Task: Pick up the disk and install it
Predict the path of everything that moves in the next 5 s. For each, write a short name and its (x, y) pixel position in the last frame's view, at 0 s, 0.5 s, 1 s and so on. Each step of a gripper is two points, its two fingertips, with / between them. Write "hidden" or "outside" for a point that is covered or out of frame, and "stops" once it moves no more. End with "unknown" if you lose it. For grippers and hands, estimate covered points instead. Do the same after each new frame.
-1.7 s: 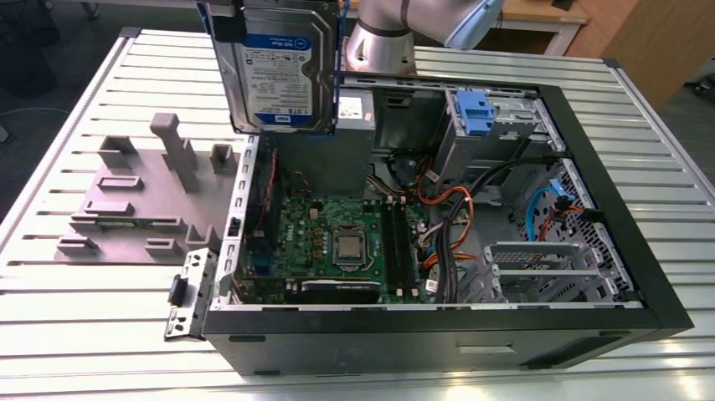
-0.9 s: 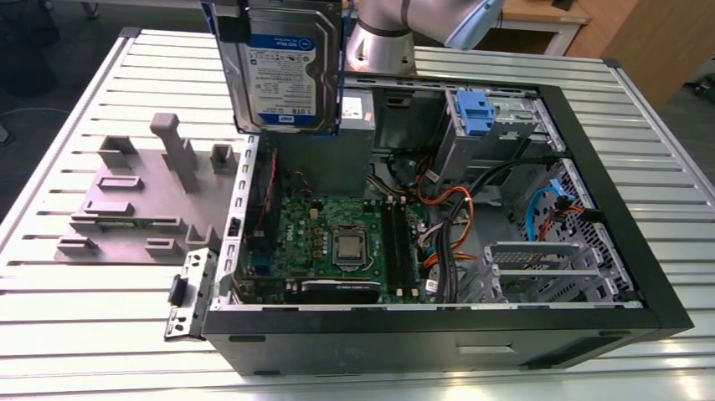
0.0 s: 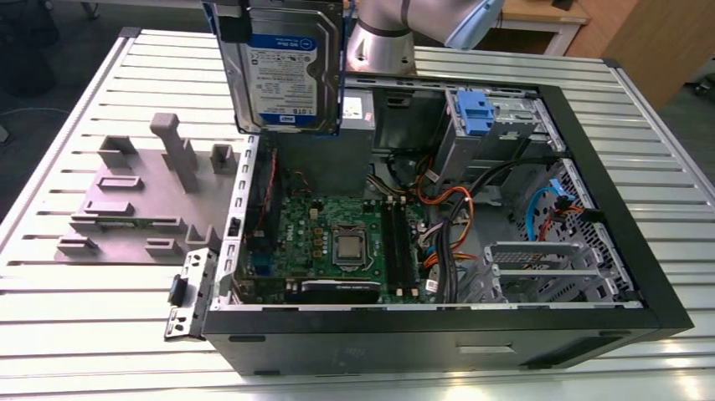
hard drive in blue caddy: (284, 65) (287, 65) (291, 66) (295, 67) (298, 68) (301, 72) (315, 75) (336, 77) (350, 77) (363, 78) (366, 78)
gripper: (245, 20)/(240, 38) (246, 20)/(241, 38) (252, 21)/(247, 38) (258, 21)/(253, 39) (259, 23)/(255, 41) (259, 29)/(255, 47) (275, 32)/(272, 50) (298, 33)/(295, 52) (315, 34)/(313, 53) (327, 35)/(326, 53) (331, 36)/(330, 54)

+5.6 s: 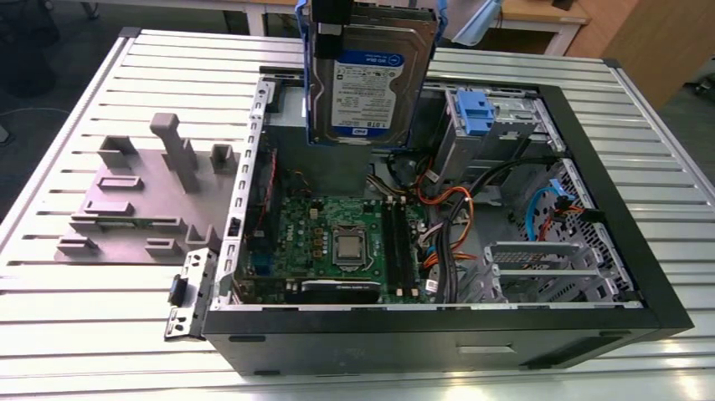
hard drive in blue caddy: (366, 79) (366, 80) (366, 81) (366, 82) (366, 85) (370, 87) (376, 88) (387, 89) (397, 90) (406, 91) (411, 92)
gripper: (331, 36)/(330, 54) (331, 36)/(330, 55) (331, 37)/(330, 56) (331, 39)/(330, 58) (331, 42)/(330, 61) (331, 44)/(330, 63) (339, 46)/(339, 65) (350, 46)/(350, 65) (361, 47)/(362, 66) (371, 48)/(373, 66) (381, 48)/(383, 67)

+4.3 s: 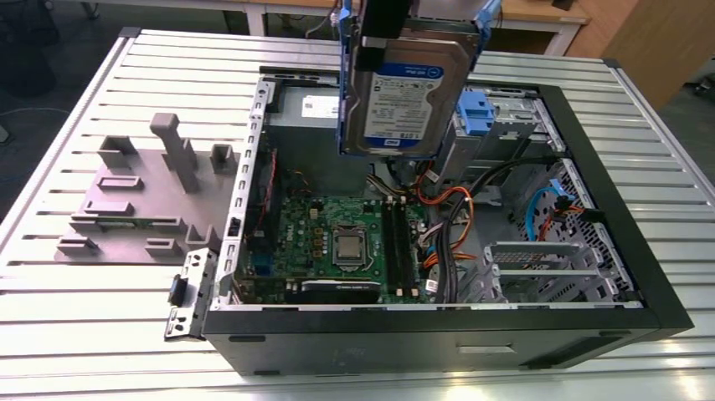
hard drive in blue caddy: (403, 90) (409, 91) (414, 92) (420, 93) (426, 94) (429, 97) (433, 101) (436, 105) (439, 108) (442, 112) (446, 116)
gripper: (368, 47)/(369, 66) (377, 48)/(379, 67) (386, 48)/(388, 67) (391, 49)/(393, 68) (392, 51)/(394, 70) (393, 54)/(395, 73) (394, 58)/(396, 77) (396, 61)/(398, 81) (402, 64)/(405, 83) (408, 66)/(411, 86) (411, 70)/(414, 90)

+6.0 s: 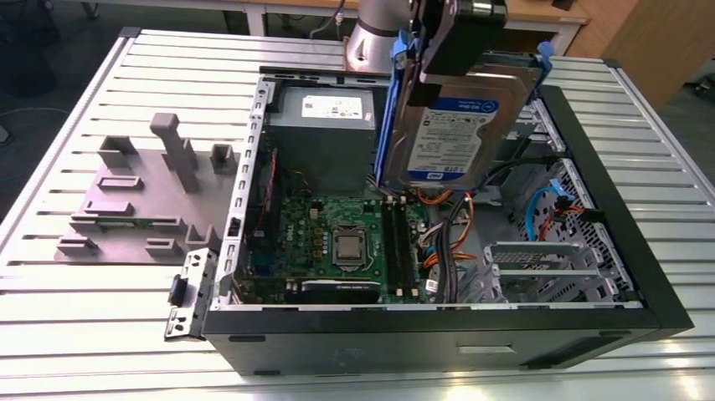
hard drive in blue caddy: (452, 124) (459, 127) (465, 131) (472, 134) (478, 138) (483, 143) (489, 147) (496, 150) (504, 152) (509, 157) (515, 162)
gripper: (417, 79)/(420, 100) (426, 82)/(430, 103) (435, 83)/(440, 104) (439, 87)/(444, 108) (442, 93)/(447, 115) (445, 98)/(451, 121) (453, 102)/(459, 124) (463, 104)/(470, 126) (468, 106)/(475, 128) (473, 110)/(480, 133) (479, 115)/(487, 138)

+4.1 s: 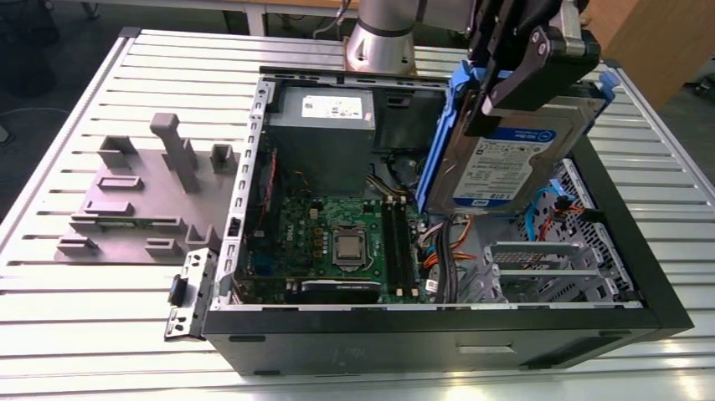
hard drive in blue caddy: (505, 153) (511, 158) (516, 163) (522, 168) (530, 171) (538, 174) (545, 176) (553, 179) (558, 180) (562, 181) (567, 182)
gripper: (469, 107)/(476, 129) (474, 111)/(482, 134) (480, 116)/(488, 139) (487, 121)/(495, 144) (494, 124)/(503, 148) (503, 128)/(513, 152) (512, 131)/(522, 155) (520, 134)/(530, 158) (523, 135)/(534, 159) (524, 135)/(535, 160) (531, 136)/(542, 160)

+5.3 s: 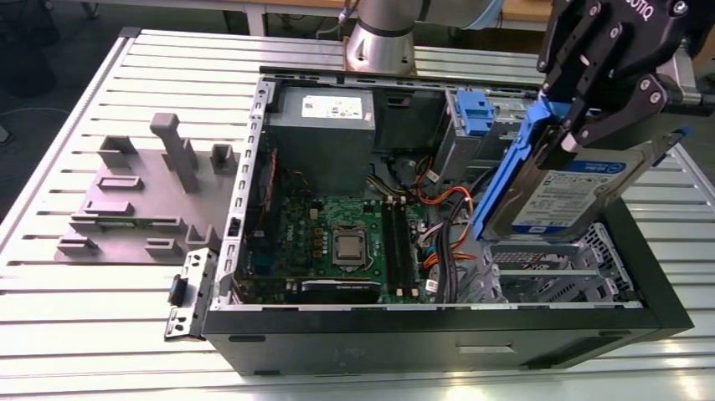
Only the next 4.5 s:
hard drive in blue caddy: (570, 183) (576, 185) (581, 187) (582, 190) (584, 194) (586, 197) (588, 200) stops
gripper: (537, 137)/(548, 161) (545, 140)/(557, 164) (551, 144)/(563, 168) (556, 149)/(568, 173) (559, 153)/(571, 177) (559, 156)/(571, 181) (559, 159)/(571, 184) (559, 162)/(571, 186) stops

